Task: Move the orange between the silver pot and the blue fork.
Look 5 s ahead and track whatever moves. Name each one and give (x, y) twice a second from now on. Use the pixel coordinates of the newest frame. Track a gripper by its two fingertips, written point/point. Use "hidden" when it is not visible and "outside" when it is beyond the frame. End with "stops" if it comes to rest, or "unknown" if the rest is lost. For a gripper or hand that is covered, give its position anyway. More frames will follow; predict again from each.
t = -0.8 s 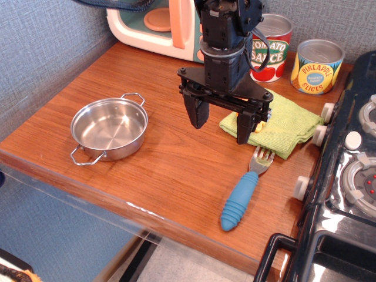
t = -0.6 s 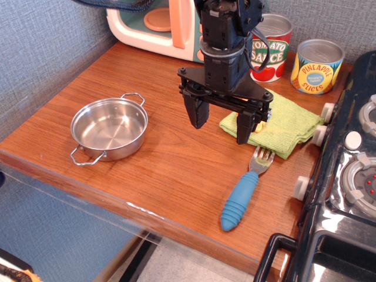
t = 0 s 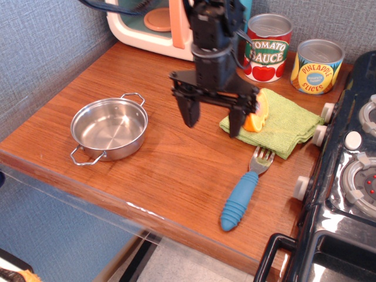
orange toy fruit half: (253, 110) (255, 111) (261, 114) (260, 117) (257, 119) (261, 113) (249, 117) (211, 145) (173, 173) (175, 173) (181, 174)
folded green cloth: (272, 122) (272, 122) (272, 122) (266, 120) (259, 118) stops
black robot gripper: (191, 126)/(233, 137) (209, 107)/(250, 111) (230, 108)/(271, 113) (236, 117)/(278, 123) (236, 127)/(276, 134) (241, 123)/(281, 130) (228, 127)/(268, 134) (191, 155)/(230, 163) (153, 182)/(192, 193) (157, 173)/(197, 184) (170, 116)/(214, 126)

